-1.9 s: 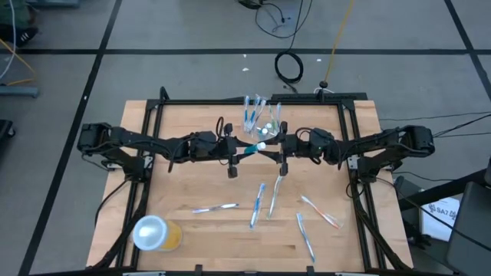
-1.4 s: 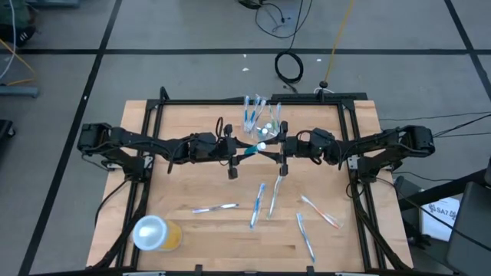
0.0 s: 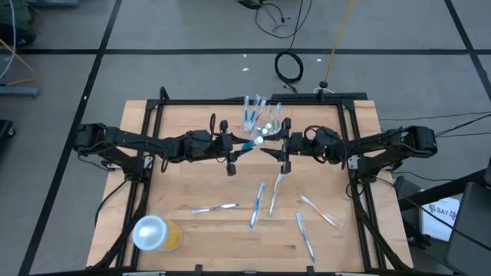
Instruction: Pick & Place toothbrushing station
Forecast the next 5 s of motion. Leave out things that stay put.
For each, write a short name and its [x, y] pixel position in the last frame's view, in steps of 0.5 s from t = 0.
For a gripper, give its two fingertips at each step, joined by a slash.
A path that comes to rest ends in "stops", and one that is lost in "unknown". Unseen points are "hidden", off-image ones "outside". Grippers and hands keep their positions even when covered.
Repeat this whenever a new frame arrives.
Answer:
small teal bottle with white cap: [252, 143] [252, 143] [252, 143] [252, 143] [252, 143] [252, 143] [253, 134] [257, 122] [259, 119] stops
robot's left gripper: [252, 142]/[253, 148] [252, 141]/[253, 147] [252, 142]/[253, 148] [252, 142]/[253, 148] [252, 141]/[253, 147] [249, 140]/[251, 149] [238, 128]/[245, 143] [221, 122]/[229, 138] [220, 127]/[227, 143] stops
robot's right gripper: [261, 147]/[261, 138] [260, 146]/[260, 134] [252, 145]/[253, 134] [253, 142]/[253, 135] [252, 142]/[252, 136] [251, 140]/[251, 135] [253, 127]/[255, 123] [253, 118]/[255, 114] [253, 117]/[255, 113] stops

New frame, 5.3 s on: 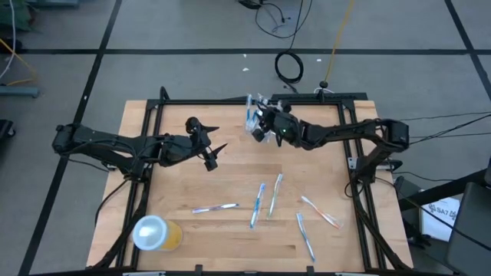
small teal bottle with white cap: [259, 118] [262, 117] [265, 117] [265, 120] [265, 122] [264, 126] [264, 132] [265, 136] stops
robot's right gripper: [257, 113]/[260, 109] [263, 111]/[267, 108] [262, 111]/[265, 109] [260, 113]/[263, 111] [262, 115]/[265, 113] [259, 117]/[265, 113] [255, 118]/[261, 112] [256, 148]/[259, 139] [289, 180]/[292, 173] [311, 200]/[313, 193] [313, 207]/[315, 200]

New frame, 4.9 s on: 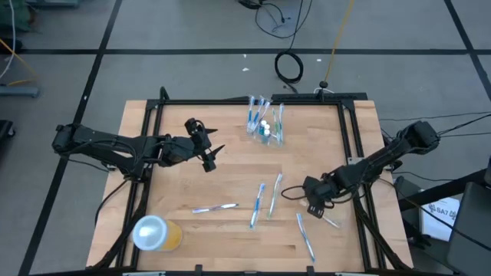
wrapped orange toothbrush: [321, 215] [321, 216] [320, 218] [320, 218] [319, 215] [296, 183] [277, 143] [276, 125] [279, 120] [282, 123] [282, 124]
robot's right gripper: [312, 206]/[315, 199] [313, 207]/[315, 200] [311, 208]/[313, 202] [309, 214]/[310, 207] [306, 211]/[306, 209] [293, 191]/[293, 190] [282, 135]/[282, 135] [273, 116]/[273, 116] [284, 113]/[285, 113] [284, 117]/[285, 116] [286, 118]/[288, 117]

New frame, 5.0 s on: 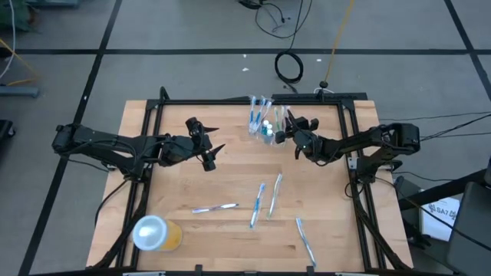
wrapped purple toothbrush: [216, 208] [216, 208] [216, 208] [216, 208] [216, 208] [216, 207] [216, 206] [224, 199] [239, 174] [242, 167] [242, 164]
robot's left gripper: [219, 129]/[225, 144] [219, 129]/[225, 144] [224, 154]/[225, 169] [212, 181]/[212, 195] [216, 199]/[212, 213] [210, 200]/[208, 214] [208, 201]/[207, 206] [221, 196]/[220, 197] [235, 168]/[235, 168] [236, 162]/[236, 162] [239, 161]/[239, 161]
robot's right gripper: [286, 118]/[288, 117] [284, 120]/[287, 119] [282, 121]/[285, 119] [284, 120]/[286, 118] [284, 117]/[287, 115] [284, 117]/[287, 115] [278, 123]/[280, 121] [268, 137]/[271, 130] [261, 149]/[262, 141] [247, 162]/[247, 154] [241, 163]/[241, 155]

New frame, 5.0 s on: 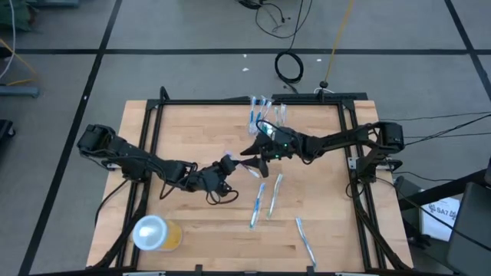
wrapped purple toothbrush: [242, 164] [243, 161] [244, 158] [243, 155] [243, 151] [248, 144] [259, 146] [256, 146] [253, 146] stops
robot's left gripper: [239, 161]/[239, 161] [239, 158]/[239, 158] [241, 154]/[241, 154] [242, 154]/[241, 154] [241, 148]/[241, 152] [236, 145]/[237, 150] [239, 148]/[239, 155] [250, 136]/[250, 143] [253, 145]/[253, 152] [254, 146]/[253, 153] [253, 146]/[253, 147]
robot's right gripper: [241, 163]/[241, 155] [241, 164]/[240, 159] [241, 159]/[241, 157] [241, 155]/[241, 155] [241, 152]/[241, 151] [244, 145]/[244, 144] [261, 144]/[261, 143] [263, 146]/[263, 145] [251, 146]/[251, 145] stops

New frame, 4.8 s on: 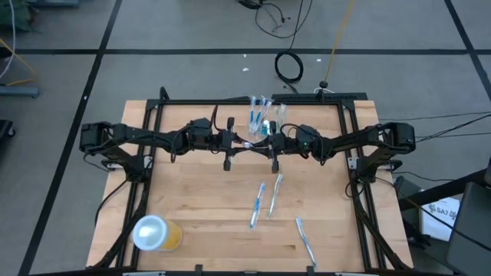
wrapped purple toothbrush: [249, 146] [248, 147] [248, 143] [247, 138] [246, 133] [244, 128] [243, 124] [245, 121] stops
robot's left gripper: [253, 147]/[253, 149] [253, 146]/[253, 147] [253, 142]/[253, 143] [252, 137]/[252, 138] [248, 131]/[249, 132] [247, 128]/[248, 129] [245, 124]/[245, 125] [245, 121]/[245, 122] [251, 123]/[251, 124] [248, 116]/[249, 117] [249, 118]/[249, 119]
robot's right gripper: [250, 147]/[250, 146] [250, 148]/[250, 143] [254, 147]/[255, 140] [263, 144]/[264, 138] [261, 143]/[263, 136] [261, 143]/[263, 136] [261, 143]/[264, 137] [264, 144]/[266, 138] [264, 144]/[266, 138] [264, 146]/[267, 140] [279, 160]/[281, 154]

